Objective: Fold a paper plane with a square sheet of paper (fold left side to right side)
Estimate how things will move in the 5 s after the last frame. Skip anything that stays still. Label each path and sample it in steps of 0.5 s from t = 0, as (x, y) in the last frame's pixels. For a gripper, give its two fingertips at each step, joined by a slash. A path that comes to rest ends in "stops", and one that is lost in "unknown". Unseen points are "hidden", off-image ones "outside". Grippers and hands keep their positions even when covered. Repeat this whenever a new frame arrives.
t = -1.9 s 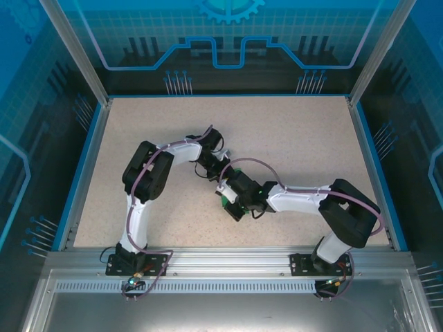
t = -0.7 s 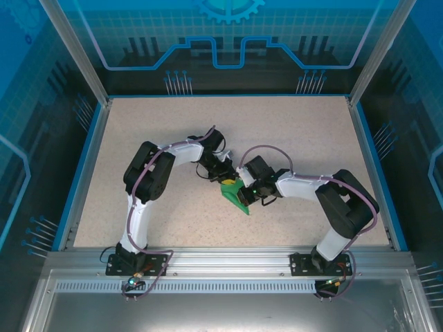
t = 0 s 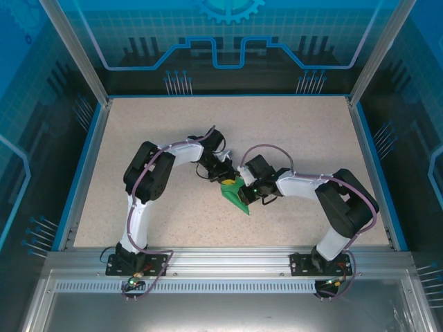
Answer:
robot's left gripper: (233, 184)/(235, 183) (233, 184)/(235, 183) (233, 184)/(235, 183) (233, 184)/(236, 183) (226, 173)/(231, 171) (229, 190)/(231, 189) (232, 194)/(233, 194) (230, 197)/(231, 197) stops
robot's right gripper: (241, 197)/(241, 197) (241, 196)/(241, 196) (241, 196)/(241, 196) (241, 196)/(241, 196) (242, 196)/(242, 196) (241, 197)/(241, 197) (242, 197)/(242, 197) (241, 197)/(241, 197) (242, 196)/(242, 196) (245, 195)/(249, 193) (238, 209)/(241, 208)

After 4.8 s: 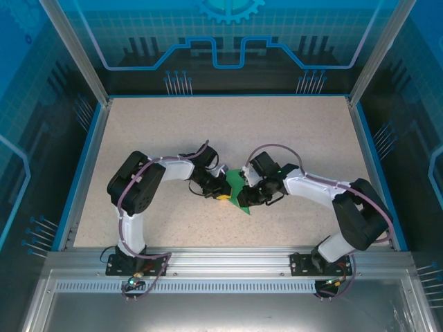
robot's left gripper: (229, 198)/(230, 198) (229, 198)/(230, 198) (229, 198)/(231, 198) (229, 198)/(231, 198) (232, 199)/(234, 199) (235, 205)/(236, 205) (234, 205)/(235, 205) (223, 198)/(224, 197) (217, 189)/(218, 189) (233, 198)/(234, 198) (232, 200)/(233, 199)

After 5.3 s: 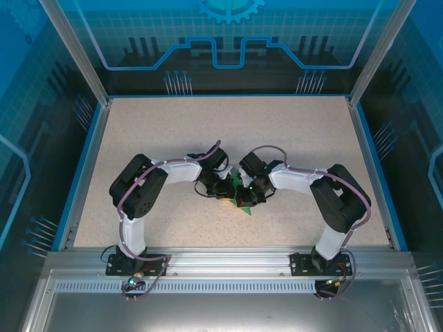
robot's left gripper: (232, 199)/(233, 199) (232, 200)/(233, 199) (232, 199)/(232, 199) (227, 186)/(233, 185) (217, 193)/(226, 189) (226, 189)/(230, 187) (230, 184)/(233, 182) (231, 182)/(233, 181) (228, 185)/(233, 181) (218, 176)/(227, 169) (209, 181)/(217, 175)
robot's right gripper: (239, 206)/(239, 206) (245, 211)/(245, 211) (255, 217)/(255, 217) (252, 204)/(258, 203) (243, 193)/(252, 190) (237, 206)/(247, 199) (236, 207)/(246, 199) (238, 205)/(246, 199) (241, 202)/(243, 201) (242, 203)/(243, 202) (240, 205)/(241, 205)

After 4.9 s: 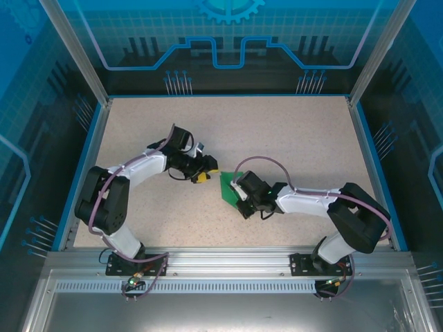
robot's left gripper: (210, 178)/(218, 171) (216, 189)/(223, 185) (226, 195)/(233, 191) (229, 196)/(235, 192) (229, 196)/(236, 192) (229, 196)/(237, 192) (229, 196)/(237, 192) (229, 196)/(236, 192) (229, 196)/(236, 192) (229, 196)/(236, 192) (231, 192)/(236, 189)
robot's right gripper: (241, 206)/(241, 205) (241, 205)/(241, 205) (240, 207)/(241, 207) (241, 207)/(241, 206) (241, 205)/(242, 205) (240, 204)/(244, 204) (239, 196)/(244, 196) (243, 197)/(243, 197) stops

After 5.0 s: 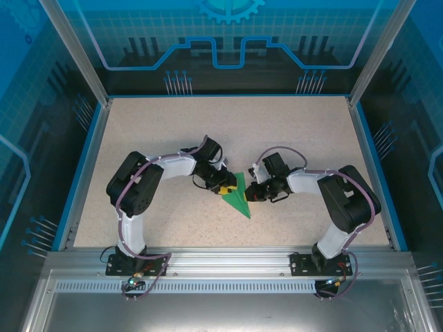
robot's left gripper: (230, 192)/(236, 189) (240, 186)/(244, 184) (237, 190)/(241, 188) stops
robot's right gripper: (246, 198)/(246, 198) (246, 198)/(246, 198) (246, 198)/(246, 198) (245, 196)/(248, 195) (241, 205)/(243, 205) (241, 208)/(243, 208) (243, 210)/(245, 210) (248, 215)/(250, 215) (256, 222)/(257, 222) (248, 208)/(248, 208) (248, 209)/(248, 209)

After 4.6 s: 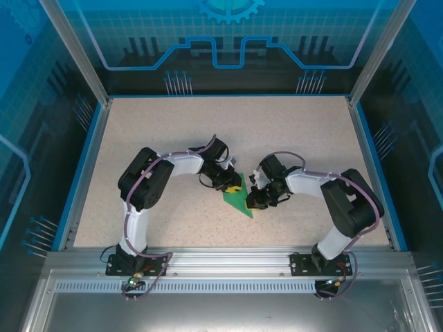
green paper sheet: (236, 192) (236, 192) (236, 192) (237, 192) (237, 192) (237, 192) (237, 192) (238, 192) (238, 192) (235, 160) (236, 138)
robot's left gripper: (237, 191)/(240, 189) (236, 187)/(240, 186) (244, 198)/(246, 197) (242, 201)/(243, 201) (236, 195)/(238, 194) (222, 179)/(223, 179) (209, 168)/(213, 167) (215, 181)/(223, 177) (232, 186)/(238, 183) (236, 162)/(236, 162) (233, 127)/(233, 127)
robot's right gripper: (247, 208)/(247, 208) (248, 209)/(248, 209) (248, 209)/(248, 209) (249, 209)/(249, 209) (250, 209)/(250, 209) (249, 209)/(249, 209) (248, 208)/(249, 208) (250, 186)/(263, 186) (256, 181)/(274, 184) (267, 170)/(278, 177) (258, 159)/(262, 164)

